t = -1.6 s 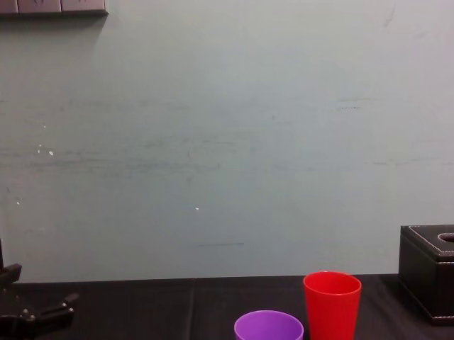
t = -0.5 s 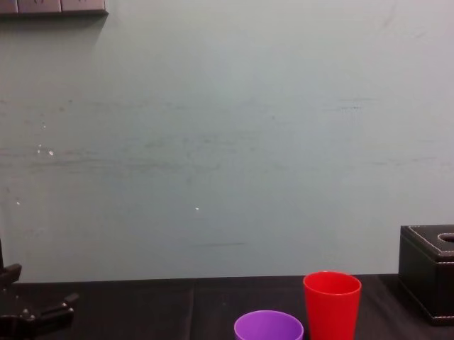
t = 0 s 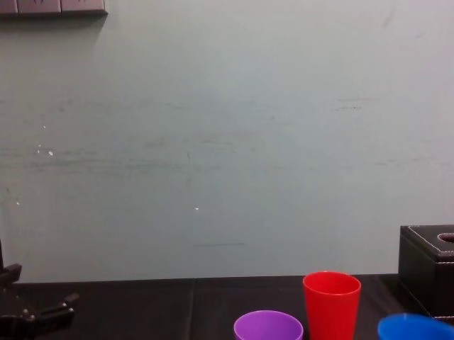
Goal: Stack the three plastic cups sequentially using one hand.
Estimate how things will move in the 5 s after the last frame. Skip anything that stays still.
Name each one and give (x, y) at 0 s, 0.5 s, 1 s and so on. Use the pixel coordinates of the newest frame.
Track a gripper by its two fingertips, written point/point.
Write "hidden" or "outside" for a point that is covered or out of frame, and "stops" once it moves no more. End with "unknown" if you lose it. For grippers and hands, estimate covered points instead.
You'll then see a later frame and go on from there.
blue plastic cup: (416, 330) (396, 253) (381, 232) (369, 227) (347, 228) (330, 228) (330, 235) (330, 243) (331, 253) (332, 263) (335, 274)
right gripper: outside (368, 237)/(416, 217) (353, 215)/(399, 196) (342, 211)/(386, 194) (322, 213)/(363, 198) (305, 213)/(346, 201) (306, 220)/(346, 208) (305, 229)/(346, 215) (306, 238)/(347, 225) (308, 249)/(349, 235) (311, 261)/(352, 247)

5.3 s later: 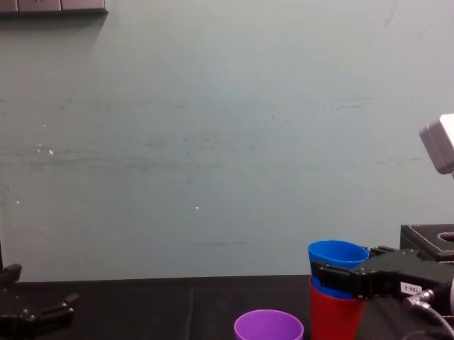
blue plastic cup: (336, 280) (336, 280) (331, 302) stops
right gripper: (314, 268)/(354, 254) (312, 268)/(356, 253) (309, 269)/(360, 250) (323, 258)/(375, 237) (348, 324)/(399, 289) (316, 333)/(368, 314) (286, 339)/(338, 333) (262, 339)/(315, 326) (243, 339)/(297, 325) (234, 339)/(287, 320) (228, 339)/(277, 322)

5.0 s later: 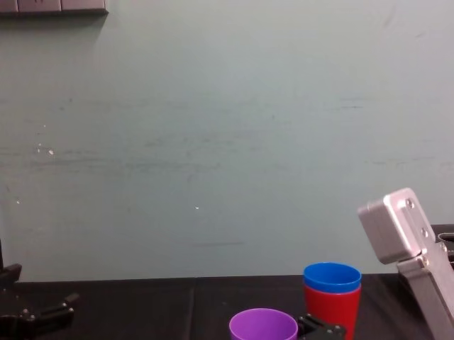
purple plastic cup: (263, 327) (262, 327) (262, 327) (265, 320) (289, 278) (318, 227) (334, 217) (336, 234) (334, 247) (335, 257) (332, 269)
right gripper: (228, 339)/(277, 322) (231, 339)/(274, 326) (231, 339)/(273, 327) (235, 325)/(277, 302) (260, 274)/(303, 254) (289, 217)/(333, 201) (306, 204)/(350, 190) (308, 220)/(350, 206) (307, 233)/(348, 219) (308, 244)/(348, 230) (305, 257)/(345, 242)

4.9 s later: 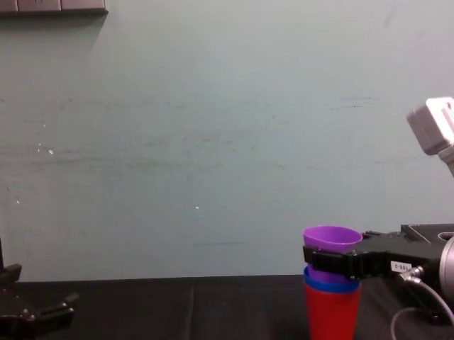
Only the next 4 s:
purple plastic cup: (333, 266) (329, 279) (329, 279) (333, 288) (333, 293) stops
right gripper: (306, 254)/(345, 239) (301, 268)/(342, 252) (301, 268)/(343, 251) (300, 262)/(346, 243) (323, 246)/(375, 228) (373, 256)/(426, 238) (407, 295)/(453, 273) (407, 307)/(453, 284) (406, 307)/(453, 284)

